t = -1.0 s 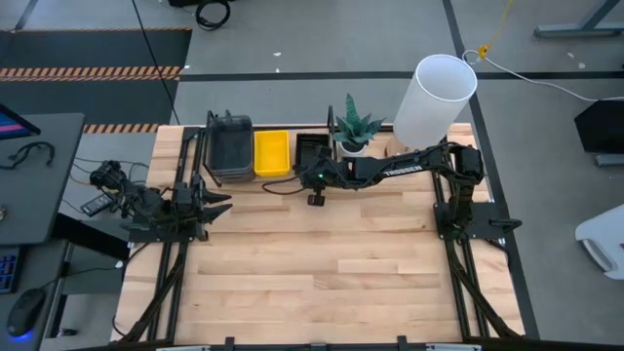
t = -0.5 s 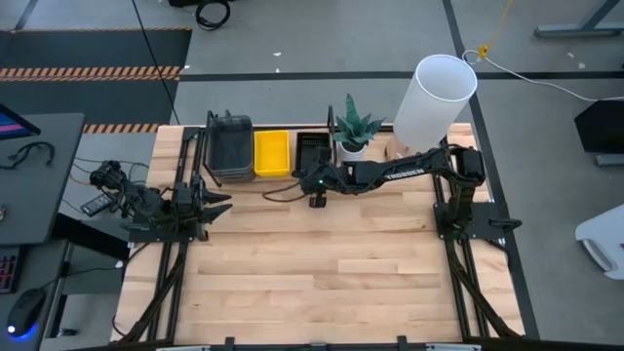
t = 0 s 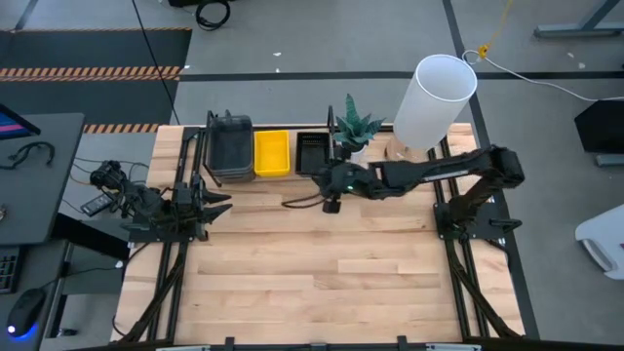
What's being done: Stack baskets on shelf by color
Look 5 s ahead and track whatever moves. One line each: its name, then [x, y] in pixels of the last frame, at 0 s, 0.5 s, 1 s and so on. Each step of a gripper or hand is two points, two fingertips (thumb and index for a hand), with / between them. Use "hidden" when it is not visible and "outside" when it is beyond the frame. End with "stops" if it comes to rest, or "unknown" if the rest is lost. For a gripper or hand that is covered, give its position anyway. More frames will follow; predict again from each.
robot's right gripper: [314, 181]/[317, 169] [335, 185]/[339, 173] [362, 183]/[364, 171] [388, 181]/[389, 168] [402, 180]/[402, 168] [408, 183]/[408, 172] [401, 190]/[400, 182] stops

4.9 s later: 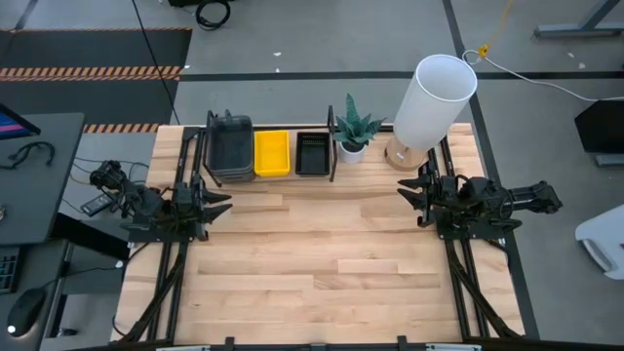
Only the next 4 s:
human hand: outside outside outside outside outside outside [1, 298]/[18, 283] [1, 304]/[18, 287] [1, 312]/[18, 293]

